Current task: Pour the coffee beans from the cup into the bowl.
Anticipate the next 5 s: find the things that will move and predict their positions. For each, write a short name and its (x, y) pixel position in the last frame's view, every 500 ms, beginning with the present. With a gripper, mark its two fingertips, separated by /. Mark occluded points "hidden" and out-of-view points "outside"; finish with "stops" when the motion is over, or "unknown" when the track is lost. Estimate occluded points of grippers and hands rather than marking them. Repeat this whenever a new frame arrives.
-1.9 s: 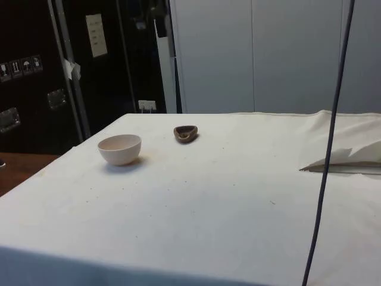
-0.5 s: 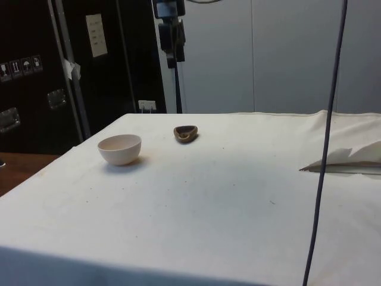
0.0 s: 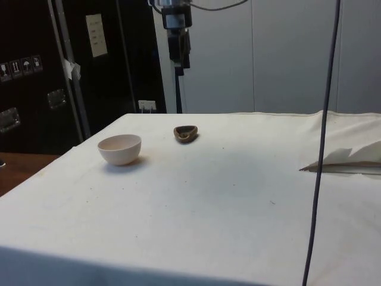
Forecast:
robot gripper: (180, 74)/(186, 67) (185, 86)/(191, 79) (185, 97)/(191, 90) (185, 108)/(191, 101) (185, 116)/(191, 109) (186, 122)/(191, 115) (187, 126)/(192, 118) (187, 129)/(192, 121) stops

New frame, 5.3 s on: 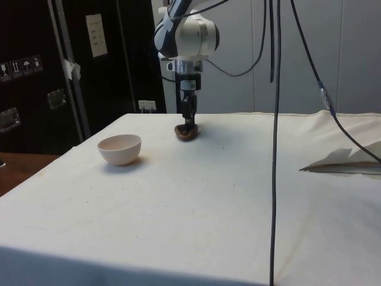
small brown cup: (186, 132) (187, 130) (186, 129) (179, 124) (171, 121) (162, 115) (154, 108) (150, 100) (145, 93) (141, 89) (138, 88)
robot gripper: (188, 129)/(191, 125) (189, 127)/(190, 125) (187, 127)/(189, 124) (181, 122)/(182, 120) (172, 118)/(175, 116) (164, 113)/(167, 110) (157, 106)/(160, 104) (153, 97)/(156, 94) (148, 89)/(151, 87) (144, 86)/(147, 83) (141, 84)/(144, 82)

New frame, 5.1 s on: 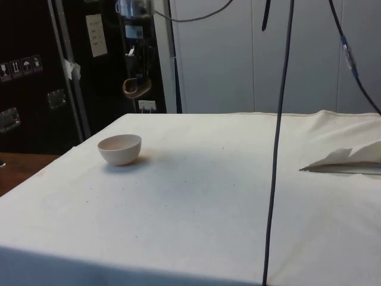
small brown cup: (137, 88) (134, 91) (132, 95) (128, 97) (126, 100) (123, 102) (122, 103) (121, 103) (119, 102) (118, 101) (117, 99)
robot gripper: (140, 84)/(143, 82) (137, 87)/(140, 85) (134, 91)/(137, 88) (131, 93)/(134, 90) (128, 95)/(131, 92) (125, 96)/(128, 94) (123, 97)/(126, 94) (121, 96)/(125, 94) (119, 95)/(123, 93) (117, 94)/(121, 91) (116, 92)/(120, 90)

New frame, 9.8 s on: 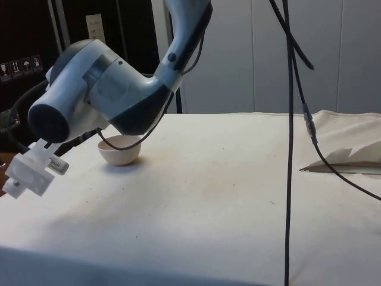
small brown cup: hidden hidden (123, 102) (127, 101) (130, 99) (134, 97) (138, 98) (142, 100) (147, 102) (152, 105) (157, 108)
robot gripper: (119, 98)/(123, 96) (121, 97)/(124, 95) (123, 95)/(126, 93) (126, 94)/(130, 91) (130, 92)/(133, 89) (134, 90)/(138, 88) (139, 91)/(143, 88) (144, 93)/(147, 90) (148, 95)/(152, 93) (153, 98)/(157, 96) (159, 101)/(162, 99)

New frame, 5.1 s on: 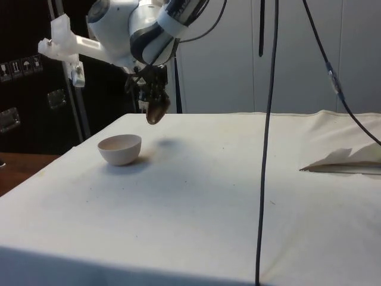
small brown cup: (158, 109) (161, 113) (164, 116) (166, 119) (167, 122) (167, 124) (167, 125) (167, 126) (168, 129) (169, 133) (170, 136)
robot gripper: (160, 101)/(163, 99) (164, 105)/(167, 103) (167, 109)/(171, 107) (170, 112)/(173, 110) (172, 116)/(175, 114) (173, 118)/(176, 116) (173, 120)/(176, 118) (174, 122)/(177, 120) (172, 123)/(179, 121) (168, 124)/(183, 120) (164, 125)/(186, 120)

